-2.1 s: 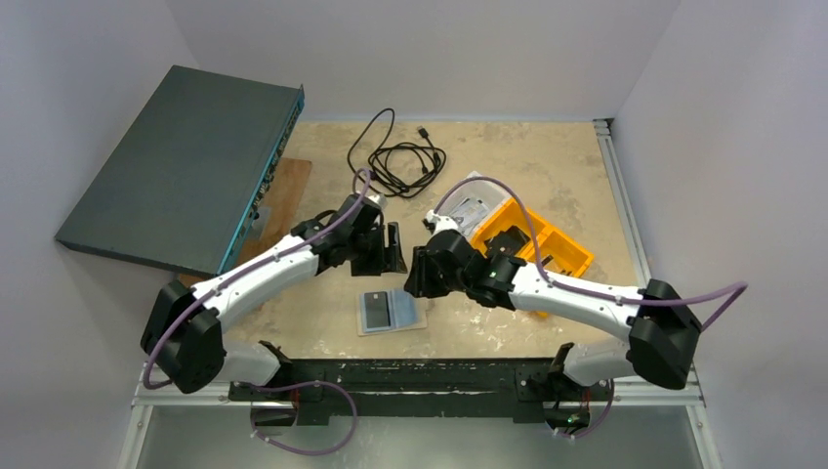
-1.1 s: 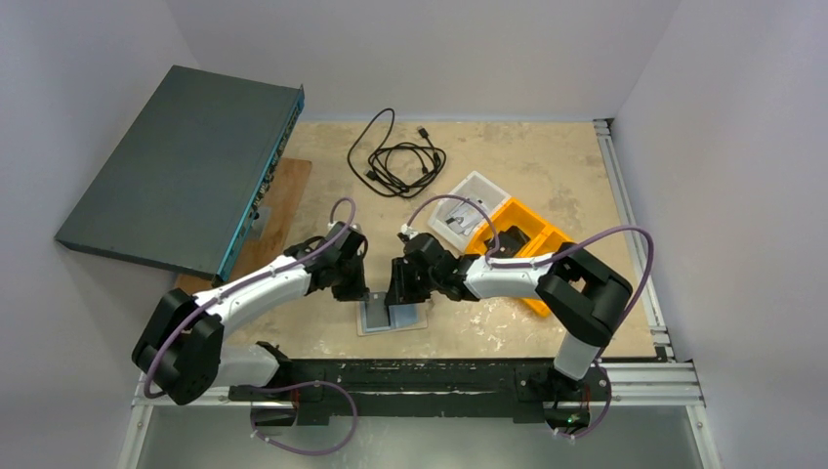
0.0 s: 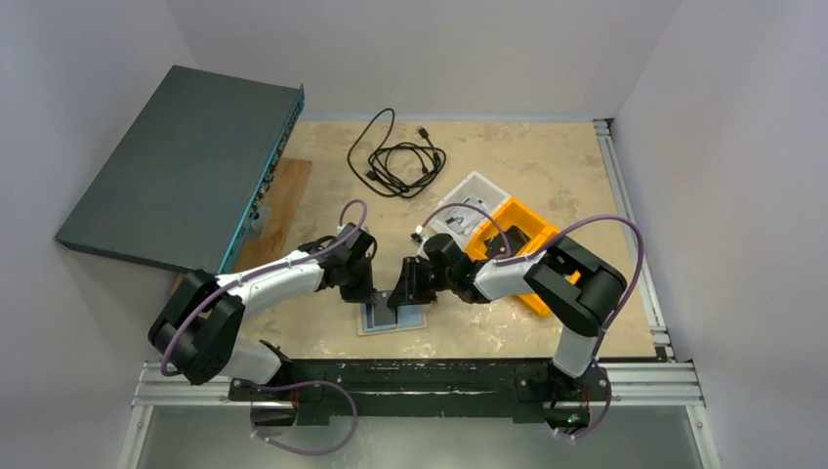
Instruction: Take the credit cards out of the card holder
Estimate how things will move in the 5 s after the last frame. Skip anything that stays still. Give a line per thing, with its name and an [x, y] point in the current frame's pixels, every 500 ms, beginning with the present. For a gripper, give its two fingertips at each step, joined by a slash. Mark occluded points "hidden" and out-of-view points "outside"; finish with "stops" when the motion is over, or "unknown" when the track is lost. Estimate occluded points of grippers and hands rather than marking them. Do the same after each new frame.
black credit card: [384, 308] [386, 308] [388, 307] [391, 307] [395, 307] [398, 306] [411, 296] [427, 281] [477, 247] [507, 242] [505, 246]
robot's left gripper: [375, 300]/[375, 300] [375, 300]/[375, 300] [375, 300]/[375, 300] [377, 301]/[377, 301] [377, 301]/[377, 301] [377, 301]/[377, 301] [377, 300]/[377, 300] [382, 284]/[383, 284] [366, 274]/[393, 271] stops
robot's right gripper: [389, 301]/[394, 302] [394, 302]/[396, 302] [396, 303]/[396, 303] [404, 302]/[404, 302] [400, 299]/[404, 301] [402, 300]/[402, 300] [417, 294]/[417, 294] [433, 274]/[433, 274] [488, 237]/[488, 237] [513, 230]/[513, 230] [511, 220]/[520, 229]

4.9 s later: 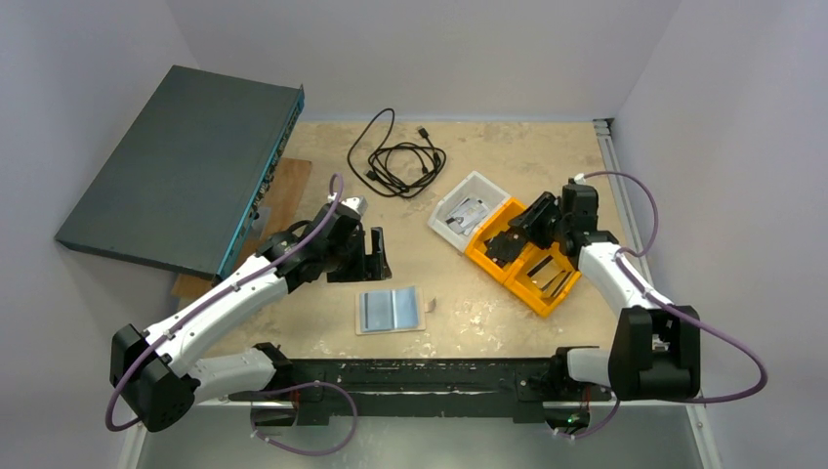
robot's left gripper: [360, 276]/[388, 273] [358, 276]/[387, 274] [342, 284]/[372, 279] [326, 293]/[356, 286] [324, 299]/[354, 292] [338, 300]/[362, 294] [364, 301]/[379, 298] [374, 305]/[381, 304] [379, 306]/[379, 306] [384, 305]/[393, 304] [401, 303]/[420, 300]
robot's right gripper: [511, 222]/[518, 229] [491, 227]/[504, 236] [427, 265]/[441, 267] [386, 292]/[399, 291] [381, 302]/[391, 301] [390, 302]/[390, 302] [389, 303]/[389, 303] [389, 302]/[389, 302] [389, 300]/[397, 299] [408, 278]/[428, 279] [428, 277]/[449, 280]

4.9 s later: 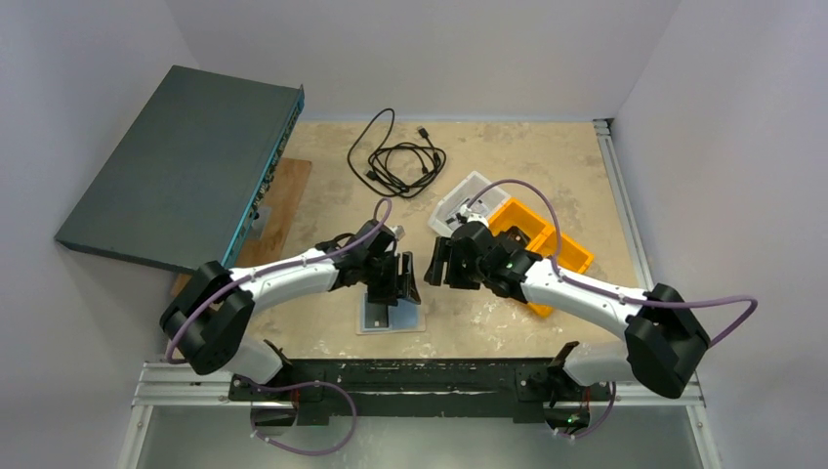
robot's left gripper: [399, 303]/[418, 300] [400, 304]/[421, 300] [363, 290]/[374, 288] [364, 300]/[364, 300] [368, 303]/[368, 303] [375, 303]/[375, 303] stops
robot's right gripper: [426, 276]/[447, 279] [429, 280]/[450, 283] [402, 283]/[418, 284] [387, 295]/[395, 296] [385, 300]/[393, 301] [384, 301]/[392, 301] [393, 299]/[400, 301] [399, 303]/[401, 304] [398, 305]/[399, 305] [401, 304]/[401, 304] [405, 303]/[408, 304]

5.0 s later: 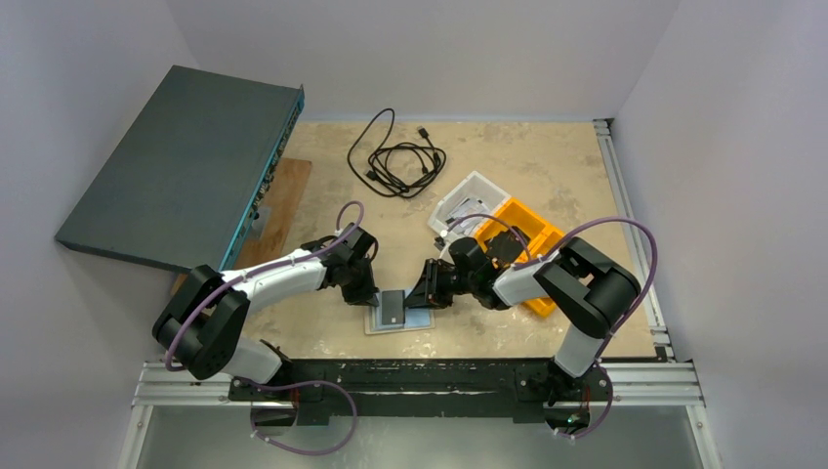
black credit card: [392, 307] [392, 307] [392, 308] [393, 308] [393, 308] [394, 308] [397, 308] [401, 307] [407, 305] [426, 295] [454, 259]
robot's left gripper: [376, 302]/[376, 302] [377, 303]/[377, 303] [375, 303]/[375, 303] [379, 301]/[380, 301] [381, 304]/[381, 304] [382, 304]/[382, 304] [381, 303]/[381, 303] [381, 304]/[381, 304] [381, 304]/[381, 304] [381, 302]/[381, 302] [377, 273]/[397, 271]
robot's right gripper: [405, 303]/[408, 304] [403, 305]/[404, 306] [404, 306]/[404, 306] [404, 306]/[404, 306] [402, 305]/[404, 306] [404, 306]/[404, 306] [410, 303]/[410, 303] [404, 302]/[407, 303] [414, 300]/[414, 300] [427, 290]/[427, 290] [459, 255]/[459, 255]

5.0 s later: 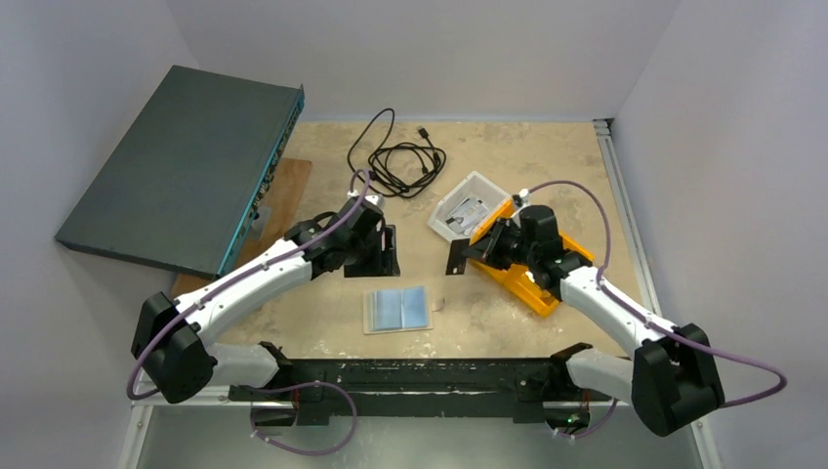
black credit card: [457, 257] [507, 242] stops
robot's left gripper: [374, 273]/[397, 271] [364, 273]/[394, 272] [361, 276]/[391, 275] [358, 278]/[389, 276] [340, 284]/[370, 279] [336, 289]/[366, 284] [345, 295]/[372, 290] [372, 299]/[379, 298] [377, 307]/[380, 306] [381, 310]/[381, 310] [387, 309]/[387, 309]
robot's right gripper: [464, 252]/[464, 252] [508, 233]/[508, 233] [505, 230]/[516, 239] [473, 240]/[488, 246] [403, 290]/[416, 290] [388, 298]/[401, 297] [395, 300]/[397, 300] [397, 300]/[397, 300] [397, 300]/[397, 300] [398, 299]/[398, 299] [400, 297]/[409, 297]

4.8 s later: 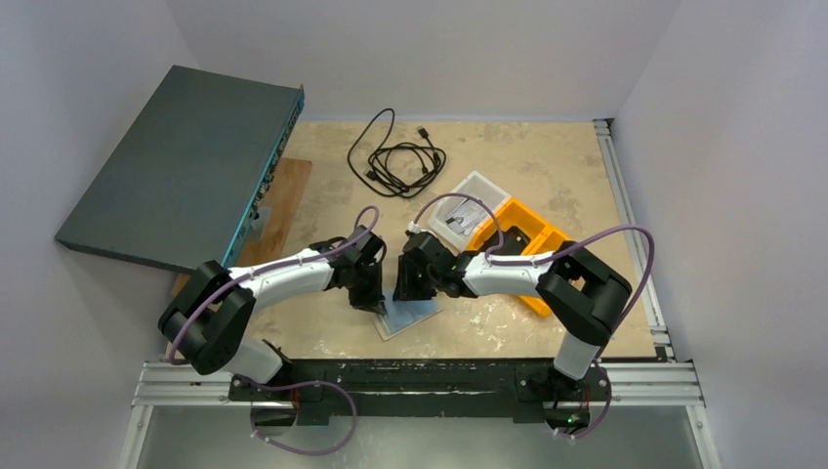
robot's left gripper: [384, 311]/[384, 311] [387, 309]/[387, 309] [382, 306]/[382, 306] [379, 306]/[379, 306] [378, 305]/[378, 305] [378, 302]/[379, 302] [383, 303]/[383, 303] [387, 298]/[387, 298] [402, 294]/[402, 294] [422, 301]/[422, 301] [398, 283]/[402, 282]
robot's right gripper: [395, 297]/[401, 297] [396, 301]/[410, 299] [391, 314]/[406, 308] [393, 311]/[400, 308] [396, 312]/[397, 312] [396, 312]/[396, 312] [395, 312]/[395, 312] [395, 307]/[406, 307] [412, 296]/[424, 296] [422, 292]/[434, 293] [405, 294]/[417, 293]

